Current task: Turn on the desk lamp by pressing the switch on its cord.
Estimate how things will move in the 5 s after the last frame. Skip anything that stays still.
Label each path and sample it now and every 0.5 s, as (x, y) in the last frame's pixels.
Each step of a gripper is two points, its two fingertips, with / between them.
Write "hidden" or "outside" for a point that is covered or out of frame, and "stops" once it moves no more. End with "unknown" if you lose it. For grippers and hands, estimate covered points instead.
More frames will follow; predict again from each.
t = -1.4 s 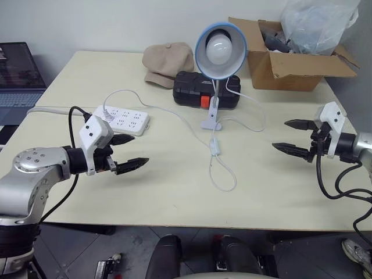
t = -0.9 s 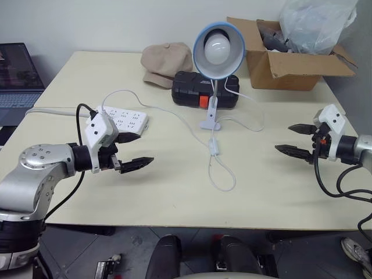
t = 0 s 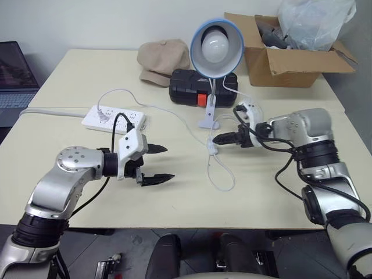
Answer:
white inline cord switch: (213, 146) (213, 146) (211, 146) (216, 146) (220, 138) (211, 133) (208, 135) (206, 138) (205, 137) (204, 136) (205, 133)
left gripper: (168, 149)/(175, 176) (175, 154)/(181, 182) (175, 156)/(181, 183) (175, 155)/(181, 182) (180, 139)/(189, 165) (197, 130)/(204, 149) (204, 134)/(210, 144) (208, 141)/(214, 142) (207, 144)/(213, 148) (206, 148)/(210, 155) (203, 154)/(207, 167)
right gripper: (215, 140)/(212, 141) (206, 143)/(203, 139) (207, 143)/(203, 140) (211, 142)/(209, 139) (215, 131)/(213, 128) (207, 124)/(205, 120) (203, 126)/(200, 123) (199, 130)/(197, 127) (199, 129)/(197, 125) (199, 127)/(196, 124) (201, 125)/(198, 121)

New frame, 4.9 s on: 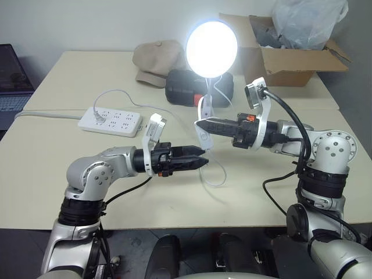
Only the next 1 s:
white inline cord switch: (203, 135) (214, 142) (218, 147)
left gripper: (206, 152)/(209, 161) (193, 156)/(199, 180) (186, 158)/(193, 185)
right gripper: (198, 126)/(195, 123) (212, 135)/(210, 131) (215, 142)/(213, 138)

